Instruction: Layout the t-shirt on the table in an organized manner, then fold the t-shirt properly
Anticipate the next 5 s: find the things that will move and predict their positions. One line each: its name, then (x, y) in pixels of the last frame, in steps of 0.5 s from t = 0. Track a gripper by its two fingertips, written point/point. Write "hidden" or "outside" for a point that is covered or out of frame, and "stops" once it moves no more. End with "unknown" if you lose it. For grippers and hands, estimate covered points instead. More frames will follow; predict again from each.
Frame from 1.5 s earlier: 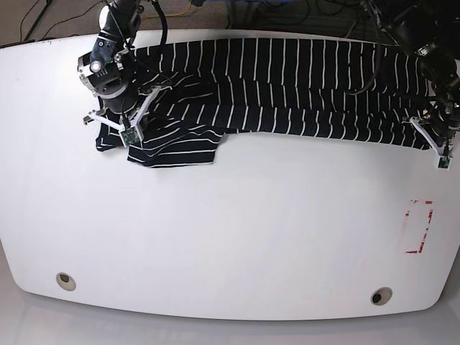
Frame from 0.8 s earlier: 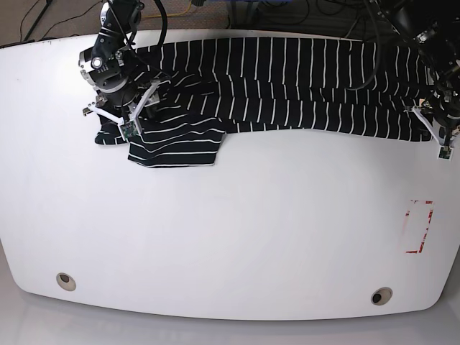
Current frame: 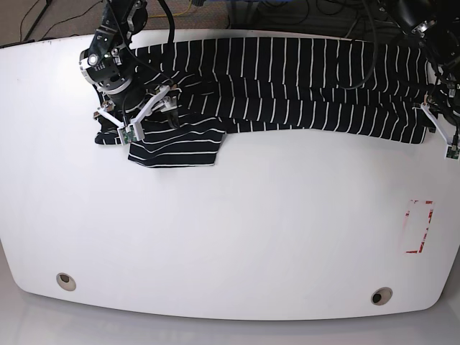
black striped t-shirt: (257, 91) (257, 98) (257, 105) (255, 112) (252, 120) stops
robot's left gripper: (456, 138)/(433, 133) (427, 110)/(415, 107) (408, 120)/(400, 118) (403, 138)/(395, 136) (423, 146)/(408, 142) (437, 179)/(413, 177) (417, 184)/(395, 183) (406, 178)/(385, 178) (405, 177)/(385, 177) (398, 176)/(397, 176) (422, 184)/(420, 184)
robot's right gripper: (174, 130)/(139, 139) (166, 116)/(165, 117) (165, 118)/(164, 118) (155, 137)/(154, 137) stops

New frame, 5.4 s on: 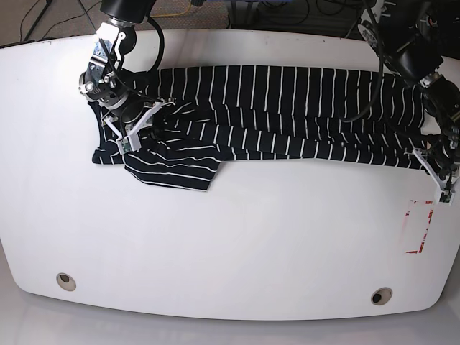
robot's left gripper: (433, 174)/(432, 174) (439, 159)/(434, 157) (441, 158)/(435, 156) (445, 153)/(424, 152) (427, 144)/(407, 146) (416, 147)/(412, 148) (422, 163)/(420, 163) (431, 186)/(429, 185) (428, 200)/(425, 200) (428, 200)/(425, 200) (423, 171)/(420, 170)

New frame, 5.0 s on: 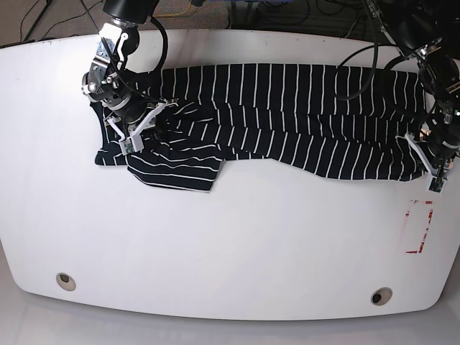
robot's left gripper: (423, 171)/(420, 170) (431, 176)/(428, 176) (432, 209)/(429, 209) (439, 210)/(418, 208) (430, 188)/(411, 190) (417, 181)/(399, 185) (409, 192)/(392, 196) (393, 198)/(376, 202) (385, 201)/(383, 202) (405, 220)/(404, 220) (419, 210)/(418, 210)

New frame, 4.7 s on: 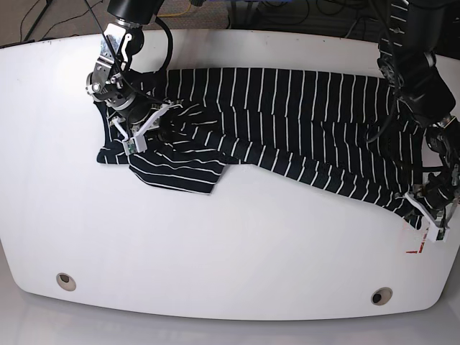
black striped t-shirt: (266, 129) (264, 125) (262, 121) (263, 119) (264, 117) (264, 117) (260, 117) stops
robot's left gripper: (412, 220)/(410, 220) (423, 202)/(422, 201) (429, 175)/(427, 174) (429, 156)/(427, 156) (429, 145)/(422, 143) (437, 146)/(416, 141) (450, 161)/(428, 158) (415, 151)/(395, 148) (416, 148)/(397, 145) stops
robot's right gripper: (166, 140)/(165, 140) (166, 141)/(165, 141) (167, 141)/(166, 141) (169, 141)/(168, 141) (171, 141)/(170, 141) (171, 141)/(170, 141) (158, 142)/(157, 143) (151, 170)/(141, 172) (166, 181)/(128, 188) (167, 175)/(132, 180) (161, 178)/(146, 180)

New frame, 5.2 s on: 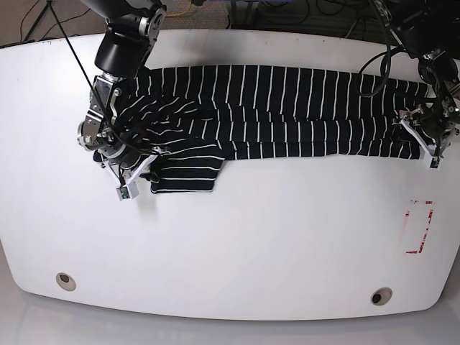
robot's left gripper: (418, 148)/(399, 146) (418, 148)/(398, 146) (419, 148)/(399, 145) (411, 145)/(391, 141) stops
robot's right gripper: (156, 181)/(155, 181) (148, 197)/(145, 197) (149, 172)/(146, 173) (151, 135)/(148, 136) (158, 120)/(155, 121) (169, 100)/(148, 110) (166, 104)/(134, 121) (154, 148)/(147, 151) (182, 141)/(180, 142) (159, 129)/(157, 130) (143, 114)/(141, 115)

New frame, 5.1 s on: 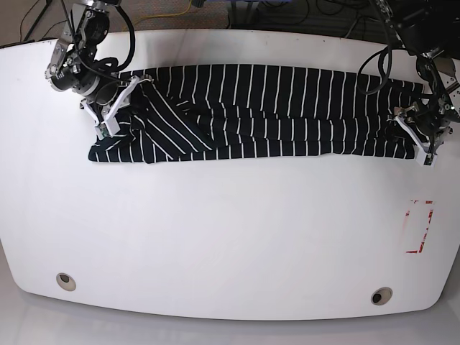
black striped t-shirt: (254, 114) (254, 114) (254, 114) (254, 114) (250, 123) (247, 132) (245, 130) (244, 128) (244, 128) (244, 127) (246, 124)
robot's left gripper: (410, 144)/(391, 140) (410, 144)/(391, 140) (410, 144)/(391, 140) (410, 143)/(391, 140) (408, 148)/(389, 146) (405, 156)/(386, 154) (428, 162)/(410, 163) (419, 140)/(404, 143) (408, 144)/(393, 147) (394, 141)/(392, 141) (398, 134)/(396, 134)
robot's right gripper: (141, 115)/(139, 115) (140, 135)/(138, 136) (166, 136)/(165, 137) (157, 125)/(155, 125) (150, 133)/(149, 133) (144, 143)/(142, 144) (143, 144)/(141, 144) (143, 141)/(142, 142) stops

